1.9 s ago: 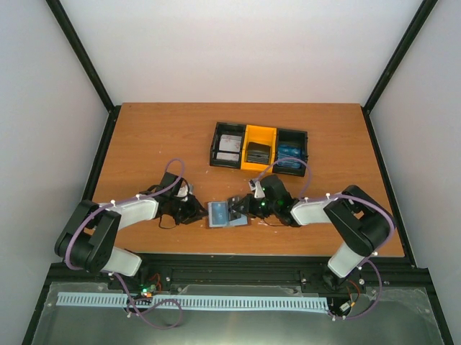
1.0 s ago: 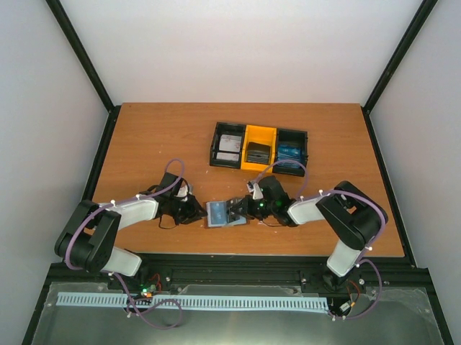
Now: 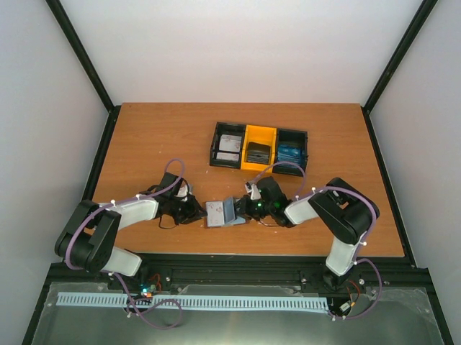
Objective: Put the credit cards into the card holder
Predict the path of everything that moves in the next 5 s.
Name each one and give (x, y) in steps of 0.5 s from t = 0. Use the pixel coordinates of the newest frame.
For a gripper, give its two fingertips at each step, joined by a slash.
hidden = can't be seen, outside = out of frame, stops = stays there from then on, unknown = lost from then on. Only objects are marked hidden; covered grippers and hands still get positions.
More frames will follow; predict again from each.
black credit card: (240, 208) (238, 209) (236, 209) (235, 209) (233, 208) (228, 208) stops
robot's left gripper: (203, 217)/(206, 214) (202, 216)/(205, 214) (196, 216)/(200, 214) (204, 203)/(211, 199) (215, 214)/(216, 214) (216, 213)/(217, 213) (213, 211)/(214, 211) (203, 209)/(207, 206) (209, 214)/(211, 213) stops

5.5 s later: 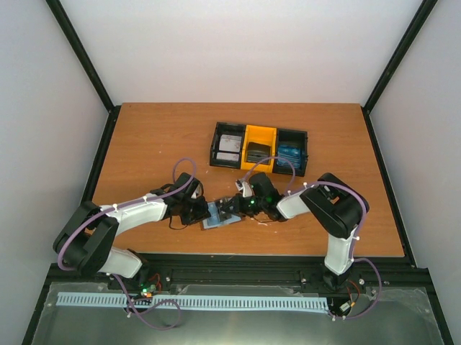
brown card holder: (222, 214) (222, 213) (221, 213) (221, 213) (221, 213) (221, 213) (220, 213) (225, 211) (226, 211) (227, 211) (230, 210)
robot's right gripper: (221, 210)/(222, 210) (223, 214)/(223, 214) (220, 213)/(221, 213) (219, 212)/(220, 213) (220, 211)/(223, 212) (221, 210)/(221, 210) (217, 211)/(220, 212) (217, 208)/(226, 209) (217, 211)/(231, 211) (214, 213)/(229, 210) (219, 211)/(236, 206)

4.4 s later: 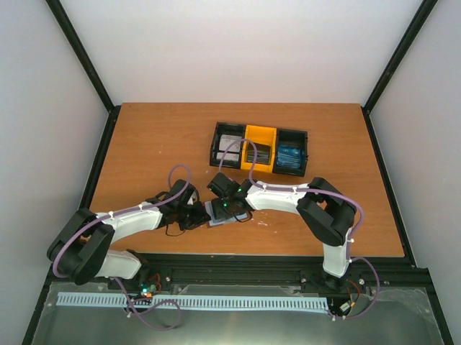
robot's left gripper: (206, 221)/(211, 219) (206, 221)/(211, 218) (208, 220)/(212, 217) (209, 220)/(212, 218) (209, 219)/(212, 218) (207, 217)/(210, 216) (208, 216)/(211, 214) (202, 214)/(207, 212) (199, 210)/(208, 207) (201, 211)/(209, 210) (203, 209)/(209, 209)
robot's right gripper: (214, 213)/(229, 210) (219, 211)/(236, 206) (217, 212)/(233, 208) (215, 209)/(230, 208) (215, 209)/(229, 209) (218, 205)/(232, 205) (216, 207)/(228, 208) (222, 200)/(235, 200) (238, 203)/(252, 200) (243, 204)/(258, 201) (242, 202)/(256, 200)

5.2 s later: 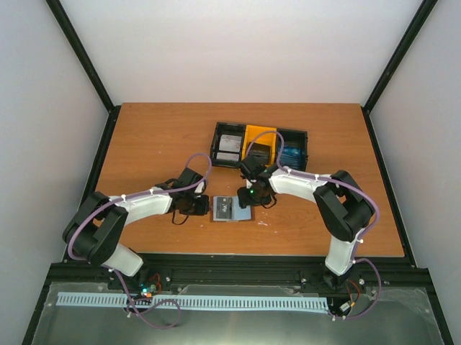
brown card holder: (233, 208) (232, 208) (236, 206) (249, 207) (256, 208) (260, 208) (257, 208) (251, 209) (248, 210) stops
robot's left gripper: (207, 209)/(208, 209) (209, 207)/(209, 207) (218, 199)/(218, 199) (232, 199)/(232, 199) (246, 196)/(246, 196) (247, 195)/(247, 195) (248, 195)/(248, 195) (251, 202)/(253, 201) (253, 208)/(258, 207) (251, 210)/(255, 209) (249, 207)/(254, 206)
robot's right gripper: (240, 205)/(254, 203) (238, 201)/(251, 202) (237, 200)/(251, 202) (254, 188)/(270, 193) (269, 201)/(282, 206) (274, 210)/(282, 213) (268, 210)/(276, 212) (262, 210)/(264, 211) (258, 208)/(261, 209) (262, 201)/(269, 202) (261, 202)/(270, 203)

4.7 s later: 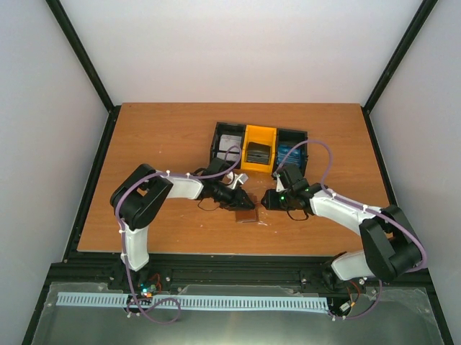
brown card holder: (247, 208) (245, 206) (244, 205) (243, 204) (243, 203) (245, 204) (246, 204) (247, 205) (248, 204) (246, 193) (238, 162)
robot's left gripper: (250, 209)/(254, 208) (250, 203)/(256, 201) (239, 197)/(248, 194) (227, 205)/(236, 202) (228, 208)/(237, 205) (231, 207)/(239, 203) (235, 206)/(242, 202) (237, 207)/(245, 202) (242, 209)/(247, 205) (244, 200)/(245, 200) (234, 161)/(235, 162)
robot's right gripper: (262, 201)/(271, 202) (261, 202)/(271, 203) (249, 199)/(259, 200) (250, 206)/(257, 206) (256, 197)/(264, 197) (258, 205)/(266, 204) (250, 212)/(256, 211) (254, 216)/(258, 216) (254, 217)/(257, 217) (257, 202)/(264, 202) (262, 150)/(274, 156)

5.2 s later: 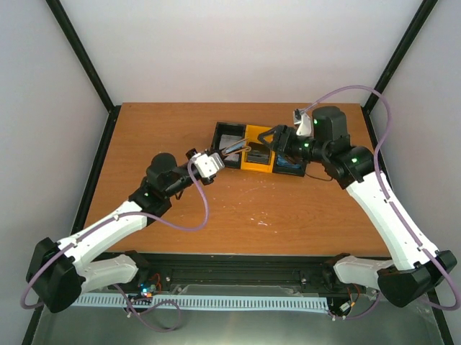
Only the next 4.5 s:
brown card holder: (234, 148) (228, 146) (231, 141) (236, 130) (222, 133) (217, 148) (215, 158) (215, 164) (217, 168) (224, 177)
robot's left gripper: (227, 150)/(228, 152) (225, 144)/(226, 146) (216, 133)/(227, 150) (198, 129)/(221, 142) (216, 135)/(217, 134) (214, 137)/(214, 138) (216, 160)/(218, 163) (221, 165)/(222, 168) (222, 166)/(222, 170) (223, 173)/(224, 176)
robot's right gripper: (259, 137)/(271, 146) (228, 145)/(241, 156) (231, 144)/(233, 147) (234, 137)/(236, 138) (222, 139)/(223, 139) (220, 147)/(227, 146) (240, 150)/(251, 147) (234, 159)/(245, 159) (242, 165)/(254, 163) (255, 158)/(269, 156)

